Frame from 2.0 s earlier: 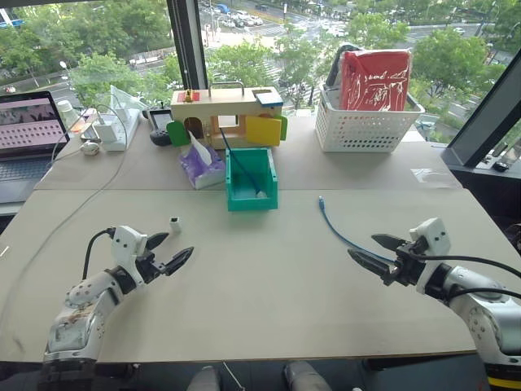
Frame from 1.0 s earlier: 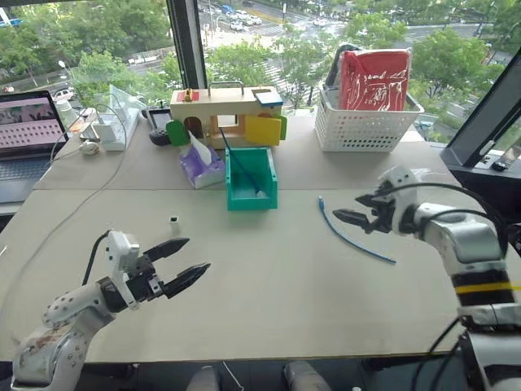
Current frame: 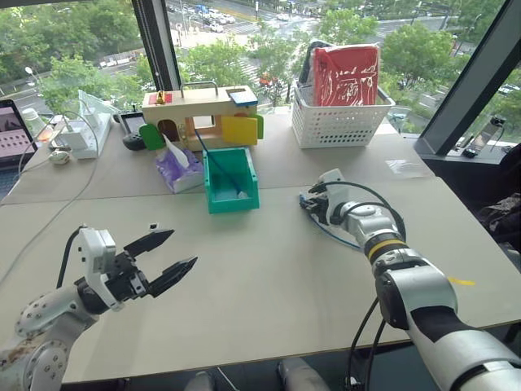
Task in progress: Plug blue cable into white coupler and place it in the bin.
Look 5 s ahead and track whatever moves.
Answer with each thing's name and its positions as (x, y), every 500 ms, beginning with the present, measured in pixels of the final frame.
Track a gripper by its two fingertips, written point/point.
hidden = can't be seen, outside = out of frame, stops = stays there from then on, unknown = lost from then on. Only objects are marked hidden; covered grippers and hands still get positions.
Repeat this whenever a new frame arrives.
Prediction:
blue network cable: (327, 233) (326, 249) (291, 269) (293, 273) (297, 273) (305, 268) (316, 259) (324, 253) (333, 256) stops
white coupler: (154, 229) (158, 230) (166, 226) (172, 223) stops
left gripper: (174, 231)/(197, 257) (195, 243)/(212, 273) (212, 261)/(220, 301) (231, 255)/(235, 293) (250, 265)/(249, 295) (265, 271)/(265, 288) (282, 267)/(283, 278) (296, 266)/(298, 272) (305, 268)/(306, 274) stops
right gripper: (308, 198)/(300, 204) (292, 242)/(290, 248) (248, 277)/(250, 289) (282, 236)/(279, 264) (338, 213)/(325, 243) (341, 221)/(330, 245) (330, 239)/(326, 254) (317, 255)/(318, 262) (305, 260)/(310, 273) (303, 251)/(314, 274) (305, 256)/(311, 272)

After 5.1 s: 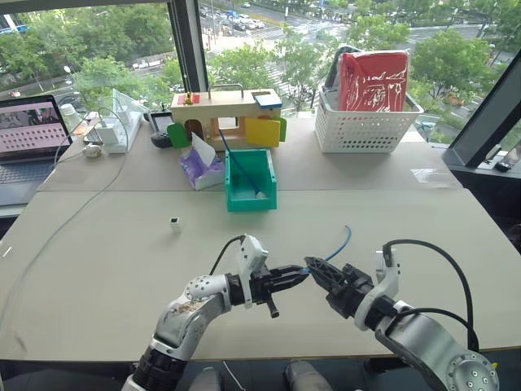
blue network cable: (334, 255) (331, 248) (348, 197) (343, 136) (344, 146) (292, 167) (265, 189) (263, 186) (266, 187) (315, 182) (344, 200)
white coupler: (175, 224) (177, 224) (179, 223) (184, 222) (188, 221) (190, 222) (192, 221) (196, 221) (200, 219) (248, 244) (283, 263)
left gripper: (306, 268)/(309, 275) (300, 264)/(311, 280) (211, 256)/(226, 281) (172, 243)/(195, 258) (173, 224)/(200, 233) (179, 217)/(206, 224) (181, 217)/(208, 223) (186, 219)/(211, 224) (194, 216)/(207, 219) (245, 240)/(252, 248) (281, 258)/(285, 269)
right gripper: (305, 257)/(310, 271) (307, 258)/(310, 266) (322, 211)/(324, 220) (313, 171)/(315, 178) (317, 177)/(318, 185) (292, 219)/(291, 224) (280, 243)/(279, 248) (272, 237)/(271, 242) (277, 239)/(276, 244) (303, 221)/(303, 227) (317, 226)/(318, 234)

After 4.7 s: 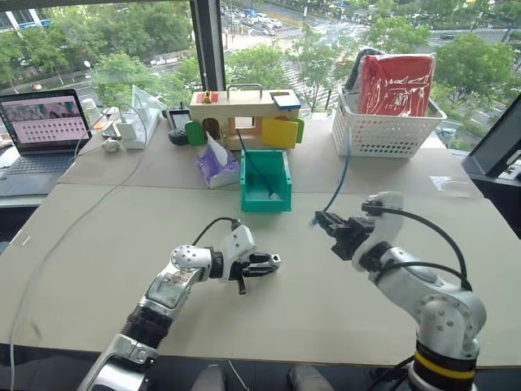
blue network cable: (342, 181) (345, 213) (330, 228) (327, 231) (324, 233) (323, 234) (320, 233) (317, 232) (316, 236) (315, 241) (312, 245)
white coupler: (275, 261) (288, 264) (292, 266) (292, 267) (292, 267) (293, 268) (294, 270) (295, 272) (297, 277) (298, 283) (299, 289)
left gripper: (273, 256)/(278, 267) (287, 259)/(291, 270) (290, 261)/(295, 272) (290, 262)/(295, 273) (290, 263)/(295, 273) (292, 264)/(298, 274) (293, 266)/(299, 276) (294, 268)/(299, 278) (295, 274)/(302, 284) (297, 280)/(304, 291) (298, 286)/(304, 296)
right gripper: (316, 212)/(317, 219) (317, 235)/(318, 244) (305, 244)/(306, 252) (303, 246)/(305, 254) (302, 248)/(303, 255) (302, 249)/(303, 257) (301, 251)/(302, 259) (300, 253)/(301, 260) (300, 259)/(302, 267) (301, 266)/(303, 274) (301, 272)/(304, 280)

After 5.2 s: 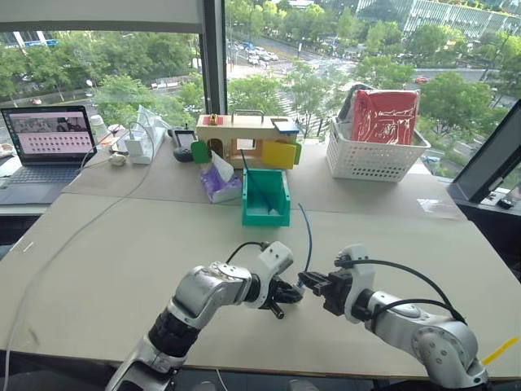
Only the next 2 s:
blue network cable: (310, 246) (331, 234) (320, 135) (273, 132) (251, 138)
white coupler: (297, 290) (309, 278) (296, 176) (265, 185) (246, 191)
left gripper: (296, 287)/(302, 297) (278, 270)/(294, 296) (238, 266)/(252, 290) (213, 243)/(234, 263) (203, 229)/(226, 246)
right gripper: (299, 273)/(302, 281) (317, 257)/(319, 264) (302, 156)/(305, 163) (274, 159)/(277, 166) (260, 148)/(260, 157)

